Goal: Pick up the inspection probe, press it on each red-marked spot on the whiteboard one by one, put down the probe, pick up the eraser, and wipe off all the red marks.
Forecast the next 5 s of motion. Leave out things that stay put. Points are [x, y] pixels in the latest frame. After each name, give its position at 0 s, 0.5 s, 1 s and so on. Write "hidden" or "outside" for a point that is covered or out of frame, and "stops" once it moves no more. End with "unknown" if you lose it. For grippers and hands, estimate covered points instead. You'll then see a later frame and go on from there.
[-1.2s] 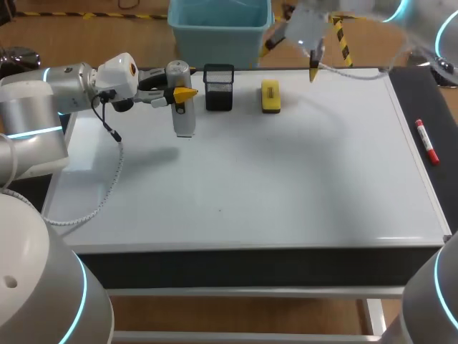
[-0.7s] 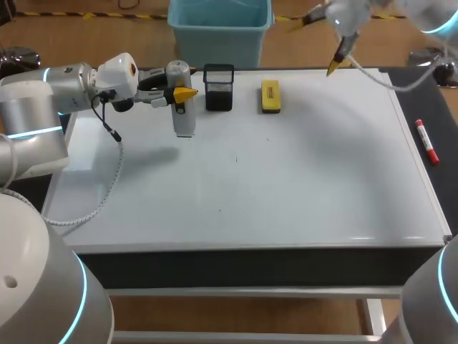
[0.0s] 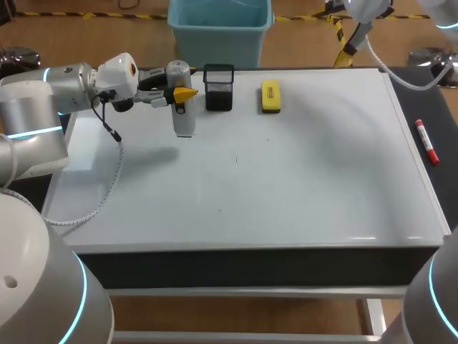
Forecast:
grey cylindrical inspection probe: [181, 99] [181, 99] [188, 59] [198, 50] [209, 40] [219, 33] [221, 41] [220, 46] [220, 53] [221, 62] [221, 70]
robot's left gripper: [190, 79] [190, 79] [198, 39] [208, 7] [226, 6] [230, 15] [231, 22] [230, 27] [228, 34] [230, 42] [230, 51]

